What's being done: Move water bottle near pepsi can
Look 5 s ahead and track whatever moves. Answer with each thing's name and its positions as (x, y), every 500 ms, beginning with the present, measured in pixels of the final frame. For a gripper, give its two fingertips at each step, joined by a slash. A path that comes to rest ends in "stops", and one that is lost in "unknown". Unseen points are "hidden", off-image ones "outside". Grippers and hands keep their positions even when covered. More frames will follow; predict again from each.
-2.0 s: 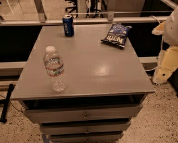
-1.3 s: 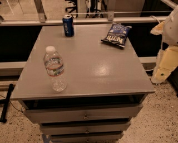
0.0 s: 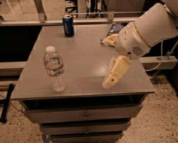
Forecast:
clear plastic water bottle: (55, 70) (55, 70) (55, 70) (55, 70) (55, 70) (55, 70) (55, 70) (56, 68) (60, 65) (66, 60) (71, 56)
robot gripper with yellow fingers: (105, 86)/(102, 42) (101, 89)/(98, 44) (91, 91)/(89, 47) (79, 93)/(78, 51) (68, 95)/(69, 54) (60, 93)/(63, 55) (52, 91)/(56, 56) (52, 82)/(56, 59) (58, 74)/(61, 58) (64, 70)/(68, 54) (70, 66)/(73, 49)

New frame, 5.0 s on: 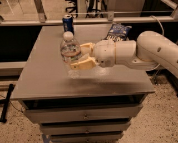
clear plastic water bottle: (71, 56) (86, 47) (100, 34) (108, 21) (104, 12) (97, 13) (90, 14) (84, 16) (82, 17) (82, 18) (81, 20)
robot gripper with yellow fingers: (70, 66)/(73, 49) (83, 57)/(86, 42) (97, 44)/(101, 30) (104, 30)/(110, 17) (100, 21)/(105, 11) (94, 21)/(98, 10) (87, 21)/(91, 12) (81, 22)/(85, 13) (79, 23)/(83, 14) (79, 24)/(83, 16) (78, 24)/(82, 17)

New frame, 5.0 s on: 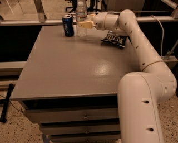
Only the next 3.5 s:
robot gripper with yellow fingers: (78, 24)/(82, 17) (77, 24)/(81, 17) (76, 25)/(81, 17) (76, 27)/(84, 15) (78, 31)/(89, 14) (85, 33)/(95, 14) (99, 33)/(109, 11) (106, 35)/(118, 9)

